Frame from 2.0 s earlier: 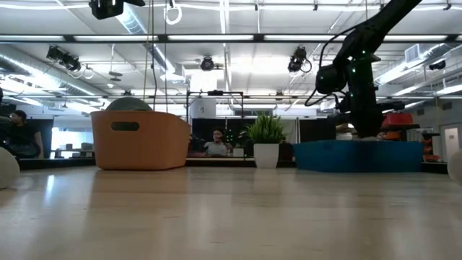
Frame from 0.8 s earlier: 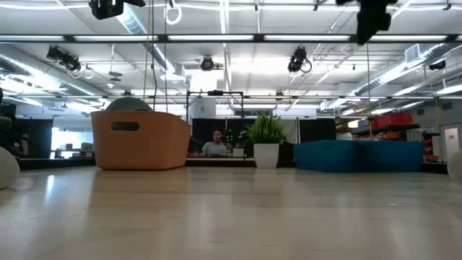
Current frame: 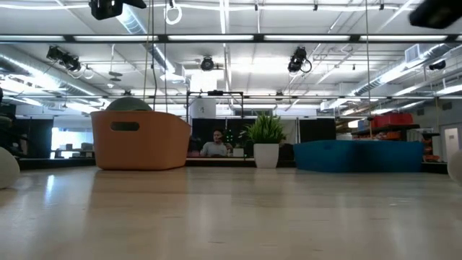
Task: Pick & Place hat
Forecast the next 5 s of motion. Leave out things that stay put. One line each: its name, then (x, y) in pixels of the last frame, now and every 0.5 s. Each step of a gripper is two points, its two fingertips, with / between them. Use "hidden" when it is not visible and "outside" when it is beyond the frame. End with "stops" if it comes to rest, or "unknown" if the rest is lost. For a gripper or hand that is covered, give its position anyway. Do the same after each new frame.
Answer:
beige cloth hat: (458, 167) (458, 167) (459, 167) (452, 148) (430, 100) (408, 52) (370, 78) (346, 107) (342, 129) (341, 136) (341, 139)
robot's left gripper: (144, 7)/outside (144, 7)/outside (144, 7)/outside (144, 7)/outside (144, 7)/outside (144, 7)/outside (144, 7)/outside (144, 7)/outside (144, 7)/outside (144, 7)/outside outside
robot's right gripper: outside outside outside outside outside (408, 47)/(407, 48) (351, 70)/(352, 70) (362, 91)/(362, 91) (359, 129)/(360, 129) (361, 132)/(368, 131) (343, 105)/(353, 107)

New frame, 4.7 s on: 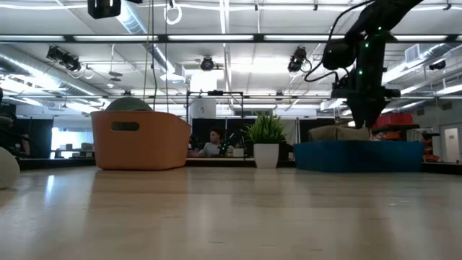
beige cloth hat: (4, 168) (4, 168) (4, 168) (4, 168) (4, 168) (7, 170) (51, 69) (134, 52) (161, 70) (189, 88) (238, 88)
robot's left gripper: (140, 2)/outside outside outside outside outside outside (21, 54)/(19, 54) (153, 42)/(152, 42) (178, 36)/(177, 36) (187, 32)/(179, 33) (186, 31)/(180, 27)
robot's right gripper: (358, 129)/(367, 128) (330, 87)/(339, 93) (294, 20)/(295, 39) (297, 3)/(295, 28) (298, 5)/(297, 30) (297, 7)/(297, 32) (269, 15)/(274, 47) outside/(236, 31) (230, 6)/(234, 37) (234, 27)/(235, 29) (257, 38)/(257, 39)

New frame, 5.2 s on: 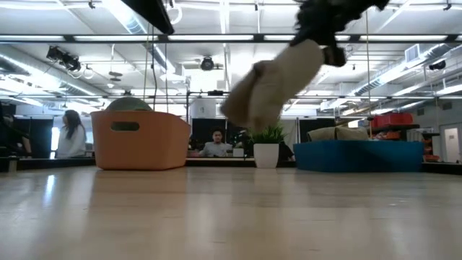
beige cloth hat: (273, 87) (365, 103) (357, 112) (349, 120) (347, 127) (350, 130) (346, 134) stops
robot's left gripper: (172, 33)/(169, 31) (160, 31)/(159, 26) (165, 37)/(165, 34) (165, 37)/(165, 33) (164, 37)/(166, 33) (163, 38)/(164, 34) (164, 37)/(165, 33) (164, 37)/(166, 32) (168, 33)/(170, 27) outside outside
robot's right gripper: (291, 46)/(291, 46) (372, 66)/(373, 66) (351, 64)/(351, 64) (345, 95)/(345, 95) (360, 116)/(364, 117) (394, 108)/(404, 107) (351, 90)/(357, 93) (359, 141)/(359, 141) (357, 134)/(357, 134) (336, 61)/(336, 61) outside

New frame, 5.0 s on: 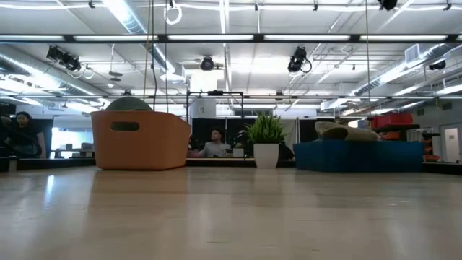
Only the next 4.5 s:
robot's left gripper: outside (140, 4)/outside (129, 33)/(131, 18) (128, 56)/(130, 43) (117, 56)/(118, 43) (117, 50)/(117, 38) (118, 39)/(116, 26) (127, 58)/(124, 46) (127, 69)/(125, 58) (127, 72)/(125, 61)
robot's right gripper: outside outside outside outside outside (387, 9)/(387, 9) (373, 23)/(373, 23) (375, 23)/(375, 23) (369, 45)/(369, 45) (363, 59)/(361, 61)

